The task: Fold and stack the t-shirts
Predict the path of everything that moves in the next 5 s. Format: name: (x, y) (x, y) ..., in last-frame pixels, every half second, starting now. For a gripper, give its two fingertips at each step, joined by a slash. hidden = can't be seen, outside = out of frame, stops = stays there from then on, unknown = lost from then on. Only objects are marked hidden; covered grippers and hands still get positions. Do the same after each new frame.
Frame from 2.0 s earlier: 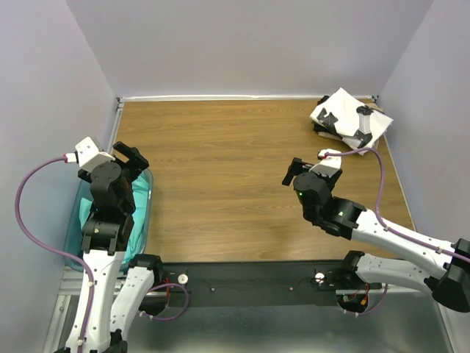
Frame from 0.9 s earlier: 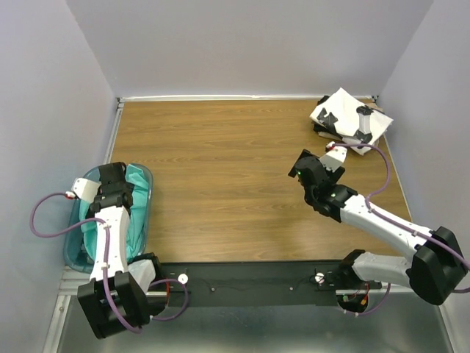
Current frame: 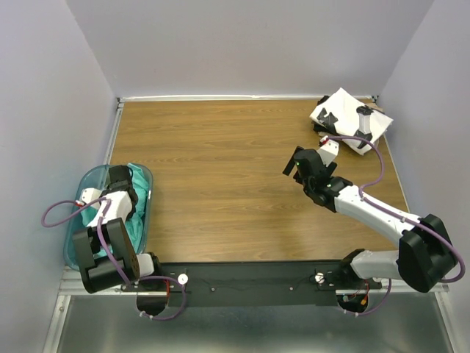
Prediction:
turquoise t-shirt: (114, 213) (115, 199) (104, 118) (204, 88) (225, 158) (226, 163) (226, 163) (226, 163) (224, 152) (222, 127) (233, 121)
robot's left gripper: (122, 216)/(122, 215) (112, 191)/(112, 191) (102, 105)/(102, 105) (186, 82)/(190, 81) (198, 177)/(216, 174) (191, 163)/(209, 160) (180, 154)/(198, 152) (181, 153)/(196, 151) (186, 150)/(186, 150) (181, 83)/(181, 83) (203, 123)/(209, 125)
robot's right gripper: (290, 164)/(312, 174) (291, 162)/(313, 172) (288, 152)/(311, 161) (301, 143)/(324, 154) (289, 162)/(311, 170) (262, 171)/(282, 174) (250, 174)/(267, 175) (245, 174)/(256, 174) (252, 163)/(252, 163) (280, 95)/(280, 95) (317, 120)/(317, 120)

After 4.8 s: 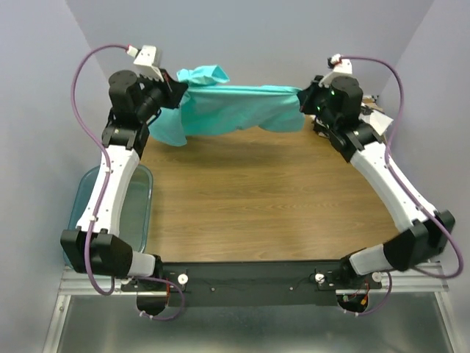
turquoise t-shirt: (222, 107) (256, 148) (273, 170) (273, 170) (273, 170) (273, 170) (273, 170) (273, 170) (273, 169) (271, 153) (258, 171)
robot's left gripper: (186, 86)/(186, 86) (207, 182)/(217, 185) (196, 157)/(209, 158) (188, 160)/(200, 159) (200, 168)/(211, 166) (201, 167)/(213, 164) (199, 164)/(210, 162) (199, 167)/(208, 165) (208, 165)/(208, 165) (197, 95)/(197, 95) (193, 157)/(193, 157)
robot's right gripper: (300, 94)/(300, 94) (328, 163)/(347, 172) (306, 177)/(325, 181) (297, 184)/(314, 186) (280, 182)/(295, 184) (273, 175)/(286, 176) (272, 172)/(285, 174) (268, 169)/(280, 170) (273, 170)/(273, 170) (301, 121)/(301, 121) (323, 155)/(340, 159)

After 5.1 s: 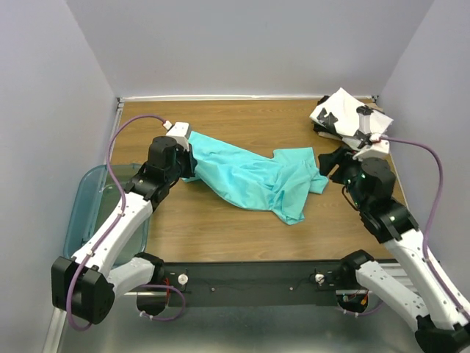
turquoise t-shirt: (255, 176) (255, 176) (255, 176) (255, 176) (248, 172) (245, 174) (244, 177) stops
robot's left gripper: (196, 161)/(196, 161) (199, 161)/(199, 161) (201, 164)/(201, 164) (202, 165)/(202, 165) (189, 161)/(189, 161) (162, 155)/(162, 155) (173, 156)/(173, 156) stops
robot's right gripper: (319, 155)/(337, 159) (298, 185)/(314, 188) (297, 202)/(310, 206) (295, 209)/(301, 210) (300, 193)/(300, 193) (313, 189)/(325, 192) (294, 205)/(305, 207) (269, 220)/(280, 219) (273, 212)/(281, 212) (274, 209)/(274, 209) (282, 217)/(290, 217)

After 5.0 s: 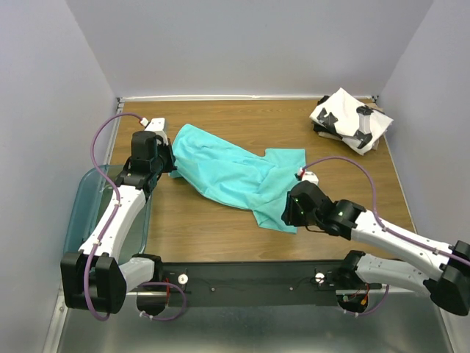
turquoise t-shirt: (247, 179) (247, 179) (247, 179) (247, 179) (247, 179) (240, 160) (253, 137) (259, 145) (254, 175) (271, 130) (279, 161)
robot's left gripper: (174, 157)/(174, 157) (174, 157)/(174, 157) (174, 157)/(174, 157) (174, 157)/(174, 157) (174, 158)/(174, 158) (170, 138)/(170, 138) (133, 82)/(133, 82) (128, 87)/(128, 87) (173, 106)/(173, 106) (139, 109)/(139, 109) (125, 129)/(125, 129)
robot's right gripper: (282, 217)/(290, 217) (292, 228)/(301, 229) (295, 226)/(302, 227) (291, 227)/(298, 229) (292, 228)/(292, 228) (306, 155)/(306, 155) (365, 86)/(365, 86) (414, 66)/(414, 66) (329, 75)/(329, 75) (390, 72)/(390, 72) (440, 86)/(440, 86)

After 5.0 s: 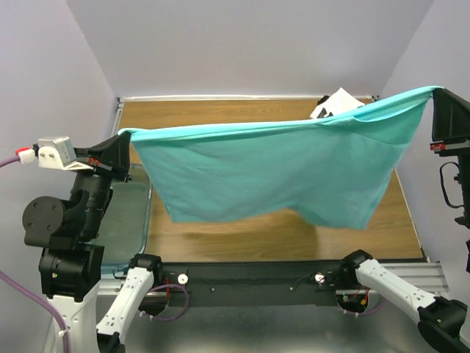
turquoise t-shirt: (279, 165) (257, 197) (245, 181) (245, 181) (245, 181) (248, 179) (256, 174) stops
robot's left gripper: (127, 129)/(127, 129) (177, 136)/(177, 136) (177, 125)/(190, 122) (181, 157)/(194, 155) (195, 166)/(207, 165) (203, 168)/(214, 167) (215, 162)/(226, 161) (211, 160)/(223, 160) (184, 175)/(194, 172) (178, 199)/(187, 195) (175, 211)/(183, 205)
robot's right gripper: (438, 85)/(438, 85) (313, 85)/(313, 85) (277, 104)/(300, 103) (276, 150)/(296, 152) (279, 162)/(300, 165) (284, 163)/(305, 167) (298, 158)/(318, 165) (299, 159)/(320, 166) (301, 154)/(322, 160) (305, 155)/(326, 161) (307, 157)/(328, 163)

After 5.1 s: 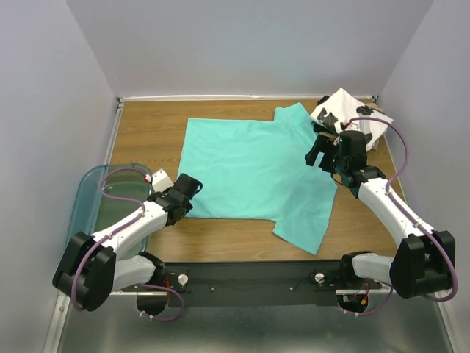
turquoise t-shirt: (259, 173) (259, 173) (259, 173) (260, 172) (259, 168) (257, 161) stops
robot's left gripper: (175, 211)/(183, 206) (177, 214)/(184, 209) (181, 211)/(181, 211) (184, 195)/(184, 195) (183, 189)/(183, 189) (180, 179)/(180, 179) (184, 174)/(184, 174) (186, 169)/(186, 169) stops
robot's right gripper: (307, 156)/(329, 162) (309, 157)/(330, 163) (309, 158)/(331, 163) (300, 170)/(321, 175) (295, 178)/(314, 183) (292, 167)/(311, 172) (281, 191)/(301, 194) (300, 221)/(317, 227) (304, 229)/(318, 234) (306, 232)/(312, 234) (306, 233)/(306, 233)

